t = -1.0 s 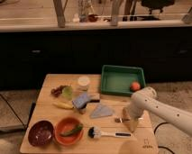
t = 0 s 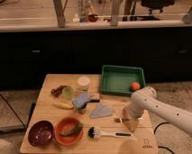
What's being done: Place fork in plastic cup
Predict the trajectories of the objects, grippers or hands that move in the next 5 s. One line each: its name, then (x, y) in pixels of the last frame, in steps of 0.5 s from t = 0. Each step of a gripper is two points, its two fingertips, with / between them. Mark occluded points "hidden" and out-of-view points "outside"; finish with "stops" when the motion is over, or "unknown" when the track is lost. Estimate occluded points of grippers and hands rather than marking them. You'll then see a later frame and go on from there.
silver fork: (128, 120) (126, 117) (124, 115) (122, 113) (120, 110) (118, 108) (116, 105) (113, 103) (111, 100) (108, 99) (105, 97)
robot's right gripper: (133, 131)/(125, 112) (129, 126)/(126, 117) (128, 122)/(127, 121) (128, 122)/(128, 121) (130, 121)/(129, 120) (124, 117)/(124, 116) (117, 112)/(116, 111) (112, 106)/(111, 105) (108, 102)/(107, 101) (103, 99)/(103, 98) (98, 96)/(97, 95)

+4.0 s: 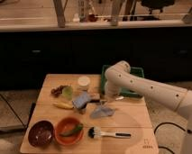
silver fork: (111, 100) (108, 99) (105, 97) (102, 95) (99, 94) (96, 92) (92, 90) (89, 89) (86, 87) (82, 85) (79, 84)
robot's right gripper: (108, 102)/(107, 101) (103, 99)/(103, 98) (98, 96)/(97, 95) (93, 93)/(92, 93) (86, 92)/(86, 91) (83, 91)/(82, 90) (83, 90)/(82, 89) (83, 90)/(82, 89) (83, 89)/(82, 89) (80, 89)/(79, 88) (77, 88)/(76, 87)

